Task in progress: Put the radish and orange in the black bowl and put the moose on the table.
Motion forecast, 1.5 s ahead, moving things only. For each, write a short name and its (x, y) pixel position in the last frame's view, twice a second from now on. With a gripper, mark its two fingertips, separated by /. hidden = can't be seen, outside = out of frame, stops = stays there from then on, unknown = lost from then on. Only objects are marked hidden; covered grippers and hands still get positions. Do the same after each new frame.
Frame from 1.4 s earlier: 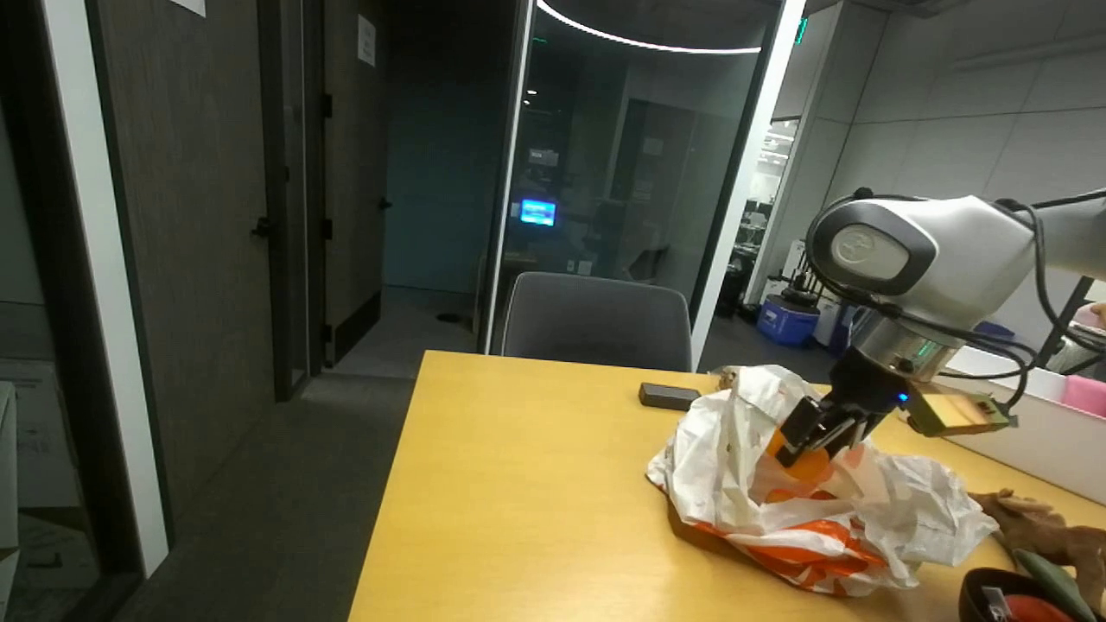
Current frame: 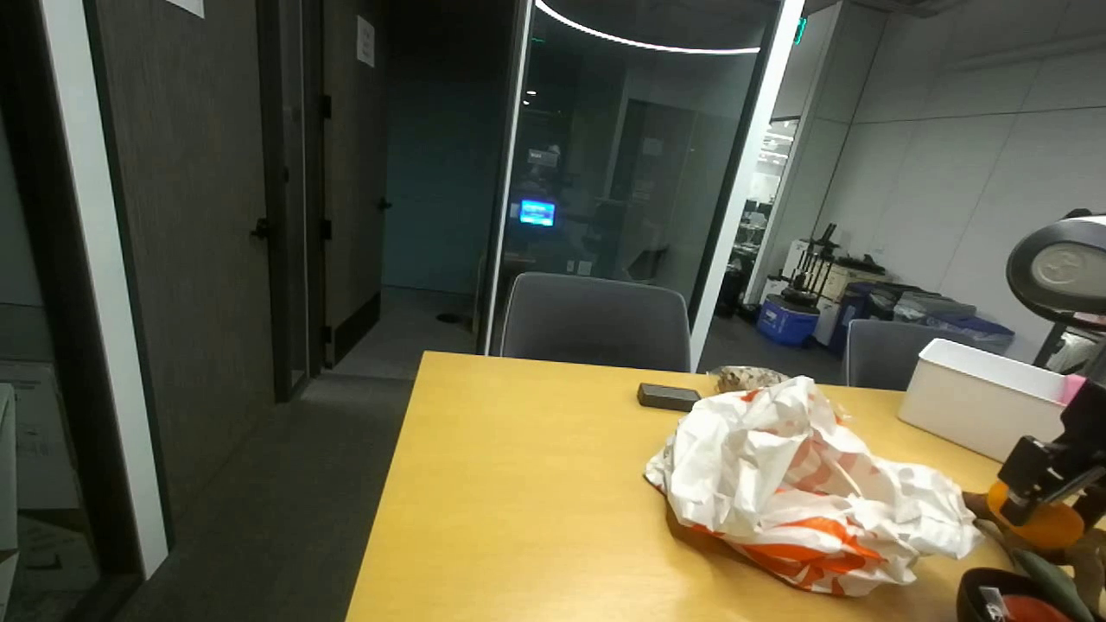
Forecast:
orange: (1035, 517) (1057, 564) (1030, 620) (1021, 620)
gripper: (1069, 525)/(1012, 520) (1103, 579)/(1044, 577) outside/(1046, 599) outside/(1065, 568)

